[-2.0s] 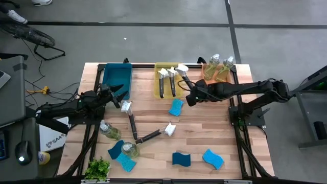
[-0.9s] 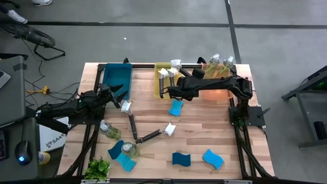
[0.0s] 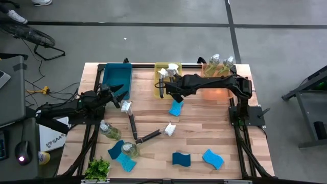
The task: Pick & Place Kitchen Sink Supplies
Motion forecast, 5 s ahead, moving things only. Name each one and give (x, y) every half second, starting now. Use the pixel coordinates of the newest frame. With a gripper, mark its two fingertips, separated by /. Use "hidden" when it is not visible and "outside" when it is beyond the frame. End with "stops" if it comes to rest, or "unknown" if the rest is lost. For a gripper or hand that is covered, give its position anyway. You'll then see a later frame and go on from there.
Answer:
dish brush with white head and black handle: (178, 78) (174, 79) (170, 80) (166, 80) stops
robot's right gripper: (187, 88)/(189, 86) (181, 88)/(183, 86) (176, 90)/(178, 88) (174, 91)/(177, 89) (172, 92)/(175, 91) (168, 92)/(172, 90) (164, 92)/(171, 90) (163, 107)/(168, 102) (174, 120)/(178, 114) (188, 127)/(192, 122) (183, 114)/(189, 112)

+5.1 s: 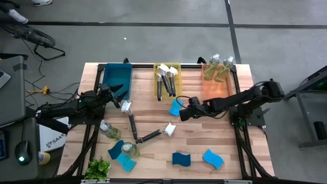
blue sponge: (176, 107) (176, 107) (176, 107) (176, 107) (176, 107) (178, 115) (176, 111) (173, 102) (171, 96) (172, 84) (172, 77)
robot's left gripper: (124, 85)/(127, 91) (124, 85)/(127, 91) (124, 85)/(127, 91) (124, 85)/(127, 91) (124, 85)/(127, 91) (124, 85)/(127, 91) (124, 86)/(127, 91) (125, 87)/(127, 90) (127, 90)/(128, 93) (129, 88)/(129, 93) (145, 79)/(148, 86)
robot's right gripper: (181, 114)/(187, 112) (175, 113)/(181, 113) (175, 114)/(179, 114) (177, 114)/(179, 114) (178, 114)/(178, 114) (182, 121)/(182, 121) (181, 118)/(181, 118) (176, 105)/(176, 105) (173, 101)/(173, 101) (173, 88)/(173, 88) (174, 81)/(174, 81)

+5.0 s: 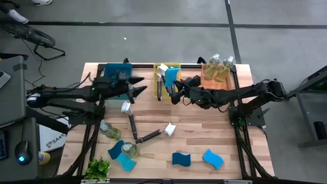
blue sponge: (172, 77) (170, 80) (169, 82) (169, 84) (168, 85) (158, 81) (135, 73) (126, 74) (123, 75) (124, 77) (124, 78)
robot's left gripper: (145, 79)/(148, 86) (163, 73)/(167, 81) (167, 73)/(171, 80) (169, 80)/(169, 81) (168, 80)/(168, 80) (158, 75)/(158, 75) (133, 68)/(133, 68) (120, 66)/(120, 66) (122, 71)/(123, 71) stops
robot's right gripper: (174, 81)/(174, 81) (173, 84)/(173, 84) (172, 86)/(172, 86) (173, 87)/(173, 87) (172, 89)/(172, 89) (168, 95)/(171, 91) (169, 97)/(174, 92) stops

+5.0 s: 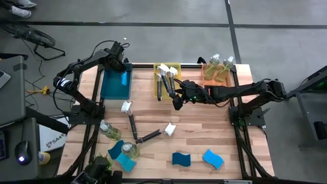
robot's left gripper: (123, 72)/(124, 72) (123, 72)/(125, 73) (122, 72)/(126, 72) (122, 71)/(126, 71) (122, 65)/(125, 65) (122, 62)/(125, 63) (124, 73)/(127, 75) (118, 95)/(120, 98) (105, 94)/(108, 97) (109, 108)/(111, 112) (105, 117)/(107, 120)
robot's right gripper: (170, 95)/(174, 91) (170, 95)/(174, 91) (170, 96)/(174, 91) (171, 96)/(175, 92) (170, 97)/(175, 93) (172, 97)/(176, 92) (179, 96)/(183, 90) (182, 102)/(185, 96) (183, 104)/(186, 98) stops

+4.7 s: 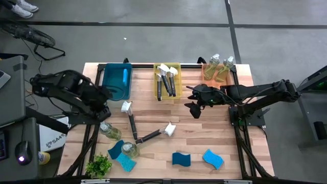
robot's left gripper: (107, 112)/(110, 116) (102, 120)/(103, 124) (95, 122)/(96, 125) (93, 124)/(94, 126) (94, 130)/(94, 133) (94, 136)/(95, 139) (97, 137)/(98, 140) (96, 129)/(99, 136) (99, 125)/(105, 136) (107, 124)/(111, 136) (112, 122)/(114, 134)

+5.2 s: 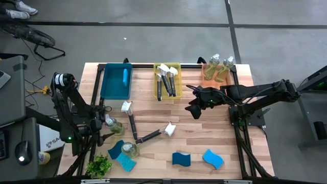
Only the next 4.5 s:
green soap pump bottle: (115, 126) (115, 124) (115, 123) (113, 121) (110, 120) (103, 114) (96, 105) (88, 87) (77, 65) (65, 43)
robot's left gripper: (113, 121)/(115, 134) (115, 118)/(118, 131) (116, 119)/(118, 128) (116, 121)/(118, 127) (113, 119)/(113, 126) (107, 111)/(106, 120) (100, 100)/(99, 109) (95, 84)/(93, 93) (88, 58)/(85, 67) (76, 45)/(71, 55)
robot's right gripper: (185, 109)/(188, 104) (185, 109)/(188, 104) (184, 108)/(188, 104) (184, 108)/(188, 104) (184, 108)/(188, 104) (183, 108)/(186, 103) (179, 105)/(181, 98) (176, 102)/(177, 95) stops

